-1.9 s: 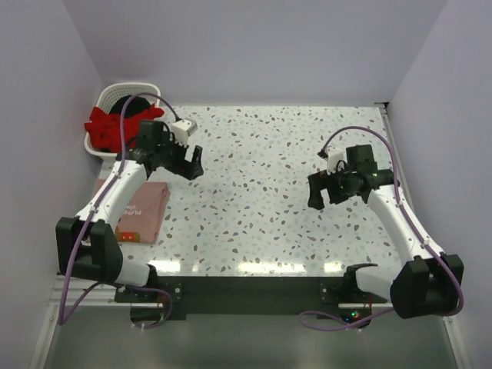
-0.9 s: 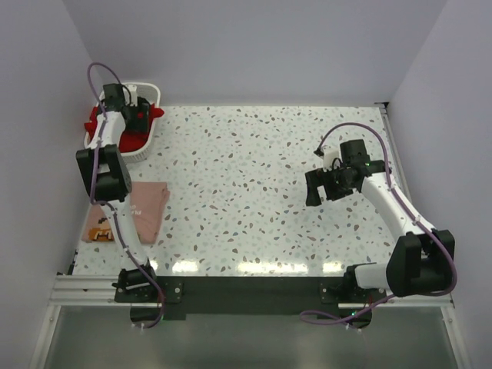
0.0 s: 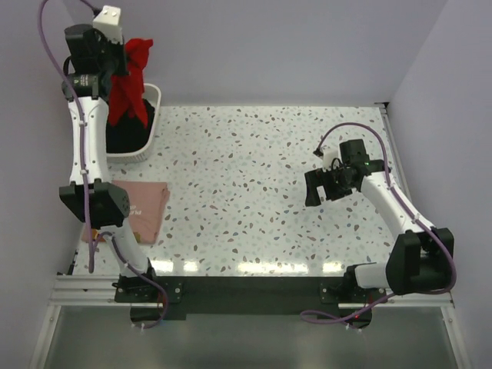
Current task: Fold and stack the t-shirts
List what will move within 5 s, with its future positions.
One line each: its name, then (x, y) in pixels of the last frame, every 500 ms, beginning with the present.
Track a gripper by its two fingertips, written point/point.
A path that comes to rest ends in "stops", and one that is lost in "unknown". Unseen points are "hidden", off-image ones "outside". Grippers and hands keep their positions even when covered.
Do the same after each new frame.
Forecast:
red t-shirt: (128, 85) (236, 110) (250, 181) (250, 182) (251, 182) (261, 183) (265, 176) (277, 150) (283, 127) (286, 145) (289, 201)
robot's left gripper: (126, 57)/(127, 57) (184, 58)/(203, 68) (184, 155)/(198, 165) (229, 180)/(234, 191) (233, 180)/(238, 187) (236, 187)/(236, 187) (187, 152)/(187, 152) (183, 142)/(183, 142) (170, 83)/(170, 83) (158, 105)/(158, 105) (167, 175)/(172, 168)
robot's right gripper: (306, 204)/(327, 197) (307, 203)/(328, 195) (307, 204)/(326, 194) (297, 194)/(311, 190) (286, 187)/(299, 182) (293, 186)/(293, 185) (343, 160)/(343, 160) (349, 143)/(349, 143) (383, 84)/(383, 84) (395, 77)/(396, 76) (337, 172)/(337, 172)

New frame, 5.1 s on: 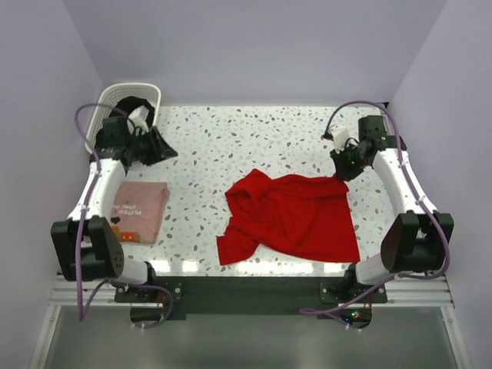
red t-shirt: (290, 217) (290, 217) (290, 217) (290, 217) (289, 216) (280, 214) (271, 212) stops
robot's left gripper: (170, 158)/(178, 154) (245, 175)/(244, 194) (280, 182)/(270, 196) (273, 173)/(268, 186) (250, 171)/(250, 171) (180, 167)/(180, 167) (177, 183)/(181, 187) (182, 161)/(189, 166) stops
robot's right gripper: (337, 178)/(338, 178) (337, 177)/(337, 177) (336, 176)/(336, 176) (336, 180)/(336, 180) (340, 181)/(340, 181) (344, 181)/(344, 181) (341, 196)/(343, 194) (341, 195)/(348, 188) (331, 225)/(335, 219) (330, 224)/(333, 217) (333, 214)/(333, 214)

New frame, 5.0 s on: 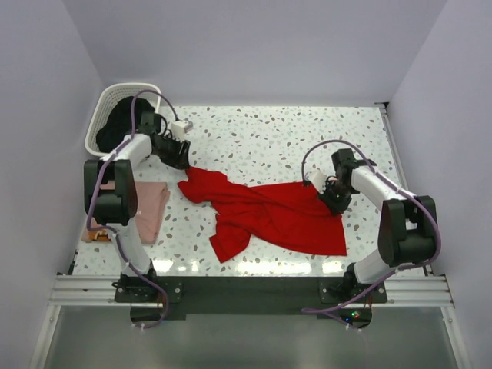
red t-shirt: (271, 212) (270, 210) (269, 196) (274, 177) (259, 118) (256, 95) (256, 125) (264, 199) (262, 194) (261, 192) (266, 202)
robot's left gripper: (182, 164)/(190, 168) (190, 168)/(193, 169) (183, 129)/(183, 129) (186, 114)/(186, 114) (154, 35)/(154, 35) (123, 42)/(123, 42) (60, 18)/(60, 18) (176, 105)/(176, 105) (200, 119)/(200, 119) (198, 122)/(198, 122) (200, 152)/(200, 152)
robot's right gripper: (333, 214)/(333, 214) (334, 210)/(334, 210) (344, 157)/(344, 157) (350, 141)/(350, 141) (392, 54)/(392, 54) (415, 50)/(415, 50) (468, 41)/(469, 41) (354, 115)/(354, 115) (331, 140)/(331, 140) (333, 131)/(333, 130) (344, 139)/(344, 138)

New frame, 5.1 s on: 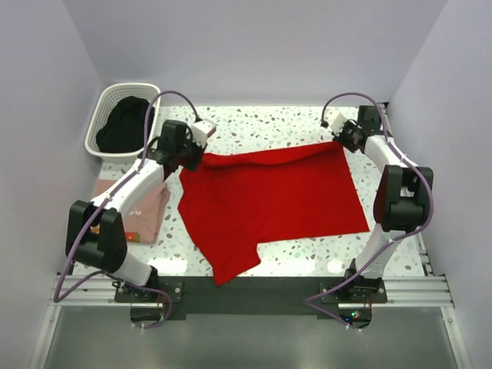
robot's left gripper: (201, 161)/(201, 161) (196, 189)/(200, 192) (187, 154)/(194, 156) (187, 161)/(198, 159) (188, 166)/(198, 161) (182, 165)/(192, 159) (186, 165)/(194, 158) stops
robot's right gripper: (344, 141)/(344, 141) (342, 159)/(342, 159) (342, 162)/(342, 162) (342, 162)/(342, 162) (343, 163)/(343, 163) (341, 170)/(344, 163) (283, 161)/(286, 152) (225, 189)/(227, 178) (199, 199)/(201, 184) (194, 202)/(194, 191) (195, 197)/(195, 197)

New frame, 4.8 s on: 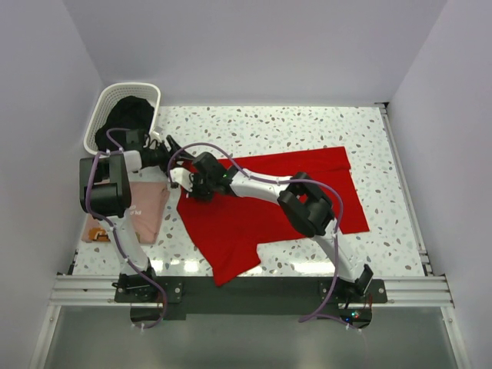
robot's left gripper: (186, 169)/(194, 158) (185, 168)/(193, 157) (184, 167)/(192, 156) (179, 163)/(189, 153) (169, 153)/(184, 149) (190, 141)/(204, 147) (217, 167)/(228, 174) (225, 174)/(230, 178) (223, 168)/(228, 173) (225, 175)/(226, 176) (238, 191)/(238, 192)
robot's right gripper: (194, 197)/(194, 197) (192, 191)/(192, 190) (197, 201)/(197, 201) (200, 209)/(201, 200) (280, 151)/(285, 145) (312, 166)/(318, 162) (316, 168)/(322, 165) stops

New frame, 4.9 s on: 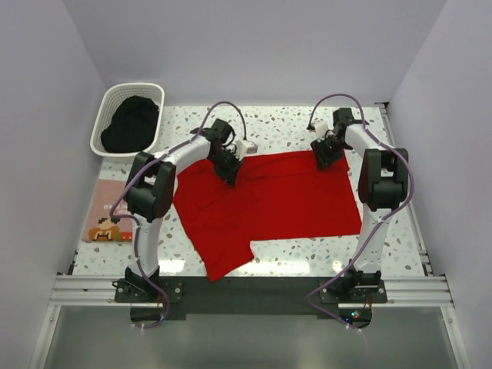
red t-shirt: (262, 204) (262, 204) (262, 204) (262, 204) (262, 204) (262, 204) (262, 204) (262, 201) (261, 192) (260, 188) (260, 188)
robot's left gripper: (235, 186)/(235, 186) (237, 187)/(240, 192) (215, 180)/(221, 187) (220, 188)/(221, 191) (232, 201)/(232, 201) (227, 192)/(229, 196) (195, 162)/(201, 165) (189, 160)/(193, 162) (193, 143)/(207, 151) (194, 158)/(204, 176) (200, 177)/(208, 196)
robot's right gripper: (319, 170)/(324, 167) (319, 170)/(324, 167) (319, 170)/(324, 167) (320, 170)/(325, 167) (320, 170)/(325, 167) (321, 171)/(326, 168) (323, 167)/(328, 164) (329, 167)/(334, 164) (326, 160)/(339, 151) (340, 208)/(347, 195) (346, 229)/(349, 221)

